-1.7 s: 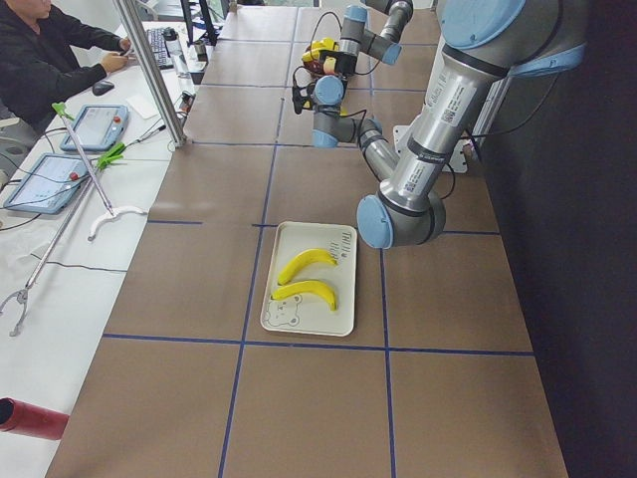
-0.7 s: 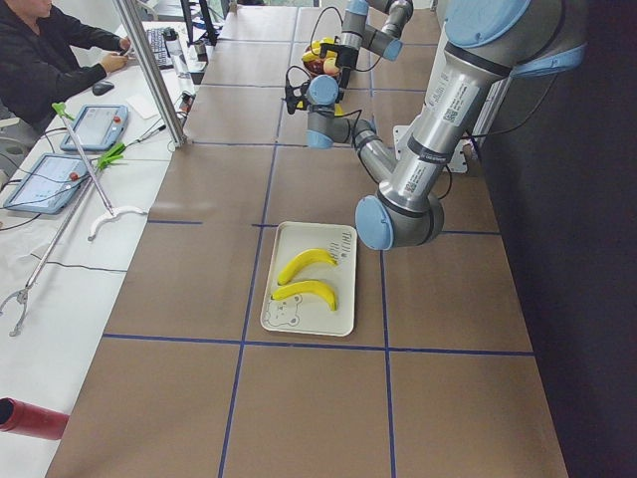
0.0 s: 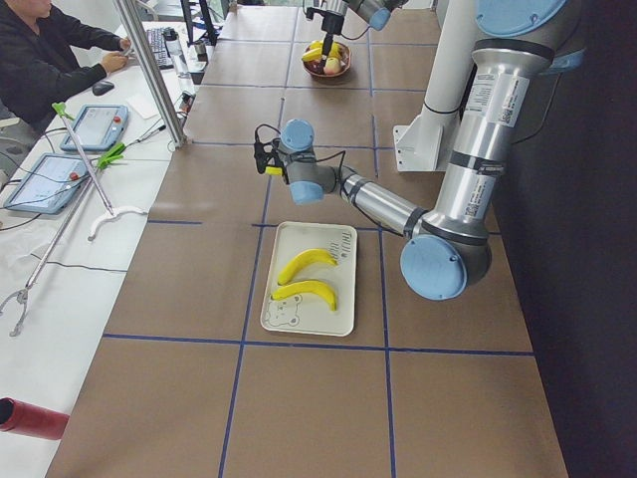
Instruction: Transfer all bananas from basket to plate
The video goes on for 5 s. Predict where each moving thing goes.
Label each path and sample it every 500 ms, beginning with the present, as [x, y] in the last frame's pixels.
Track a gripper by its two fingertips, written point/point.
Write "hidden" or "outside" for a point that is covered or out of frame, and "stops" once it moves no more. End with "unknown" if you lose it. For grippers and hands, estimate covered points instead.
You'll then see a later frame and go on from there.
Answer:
yellow banana: [292, 174] [297, 199] [303, 223] [309, 245] stops
yellow banana: [320, 54] [320, 54] [320, 54] [320, 54] [320, 54] [320, 54] [320, 52] [320, 50] [314, 50] [307, 50] [302, 53]
robot's left gripper: [284, 171]/[283, 162] [300, 226]/[298, 217] [306, 244]/[302, 225] [309, 239]/[303, 214] [308, 235]/[303, 210] [307, 234]/[302, 209] [307, 233]/[302, 208] [306, 232]/[301, 207] [306, 229]/[301, 204] [300, 206]/[295, 180] [295, 164]/[288, 138]
robot's right gripper: [324, 69]/[324, 69] [312, 50]/[312, 45] [310, 46]/[309, 39] [316, 40]/[313, 32] [324, 45]/[321, 35] [330, 54]/[327, 43] [331, 56]/[329, 50] [331, 55]/[330, 50] [329, 37]/[328, 33] [315, 35]/[315, 33] [313, 67]/[314, 66]

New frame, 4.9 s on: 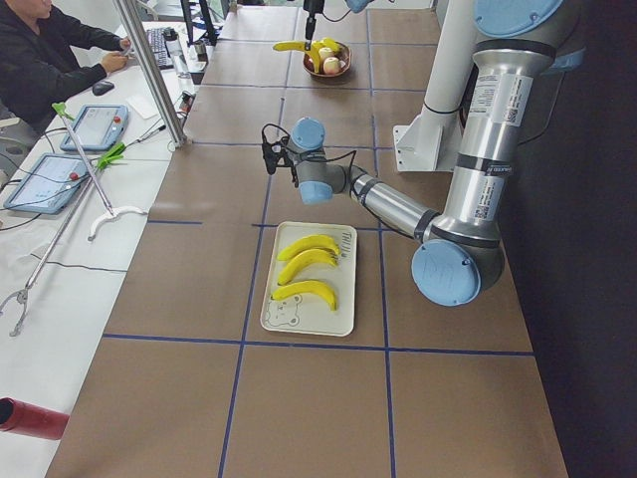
yellow banana: [301, 50] [309, 66] [317, 82] [324, 97] [321, 103] [319, 108] [317, 126] [320, 185] [322, 236] [321, 255] [321, 278]
robot's left gripper: [295, 171]/[288, 145] [303, 134]/[296, 108] [319, 109]/[313, 84] [323, 105]/[318, 84] [322, 99]/[320, 89] [321, 100]/[319, 91] [305, 128]/[302, 120] [304, 194]/[302, 185] [307, 242]/[305, 233] [304, 258]/[302, 249] [294, 270]/[291, 249]
robot's right gripper: [309, 59]/[310, 58] [333, 91]/[333, 91] [343, 102]/[342, 101] [344, 101]/[344, 101] [344, 101]/[344, 101] [346, 95]/[344, 95] [340, 71]/[338, 75] [315, 42]/[316, 42] [307, 35]/[306, 29] [303, 29]/[301, 20] [302, 22]/[300, 14]

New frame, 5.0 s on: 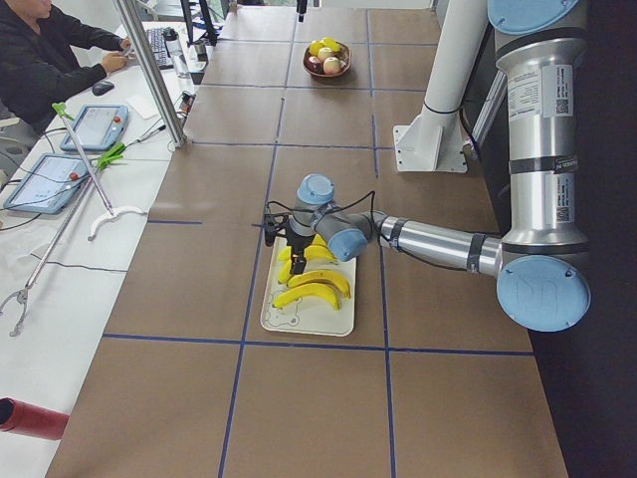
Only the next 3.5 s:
robot's left gripper: [292, 271]/[290, 249] [282, 276]/[281, 249] [266, 292]/[270, 262] [278, 328]/[282, 293] [287, 346]/[291, 308] [286, 346]/[290, 309] [284, 343]/[288, 306] [282, 342]/[287, 305]
robot's right gripper: [302, 22]/[300, 13] [302, 11]/[299, 3] [314, 1]/outside outside outside outside outside [323, 2]/outside

